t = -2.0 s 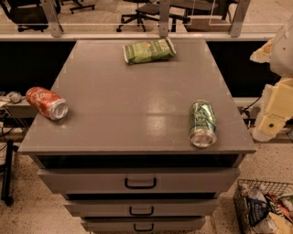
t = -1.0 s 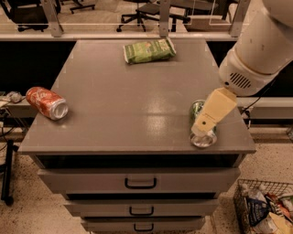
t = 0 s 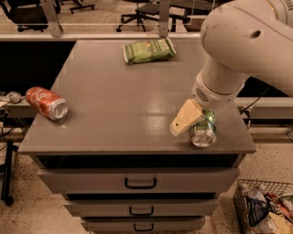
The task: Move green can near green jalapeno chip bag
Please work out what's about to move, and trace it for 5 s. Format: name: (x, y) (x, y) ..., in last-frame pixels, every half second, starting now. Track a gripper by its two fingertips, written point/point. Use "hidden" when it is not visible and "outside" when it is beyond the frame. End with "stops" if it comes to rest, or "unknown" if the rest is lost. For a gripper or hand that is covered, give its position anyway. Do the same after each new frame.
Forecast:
green can: (203, 123) (205, 120) (208, 117) (214, 110) (228, 95) (226, 95) (224, 92) (222, 75) (216, 58) (208, 42) (195, 30)
robot gripper: (174, 132)/(217, 97) (182, 128)/(218, 101) (189, 125)/(218, 105) (199, 118)/(222, 102) (212, 102)/(233, 86) (210, 103)/(231, 86) (208, 99)/(229, 84) (206, 82)/(225, 68) (201, 65)/(218, 51) (195, 48)/(210, 35) (184, 36)/(194, 24)

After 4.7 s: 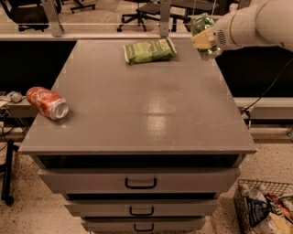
green can: (206, 37) (191, 31) (179, 33) (179, 37) (180, 40) (181, 44) (183, 47) (183, 48) (183, 45) (184, 43) (185, 43)
robot gripper: (193, 42)/(207, 30) (180, 36)/(190, 25) (169, 37)/(178, 27) (170, 41)/(179, 30) (172, 44)/(179, 33) (173, 47)/(181, 36) (176, 50)/(182, 38) (175, 52)/(182, 39) (176, 58)/(187, 37) (178, 62)/(192, 36) (181, 63)/(194, 36)

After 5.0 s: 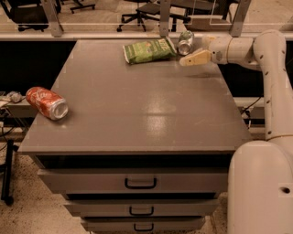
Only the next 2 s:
robot gripper: (181, 63)/(194, 36) (185, 61)/(199, 34) (197, 57)/(214, 27) (213, 59)/(234, 27) (229, 61)/(255, 27)

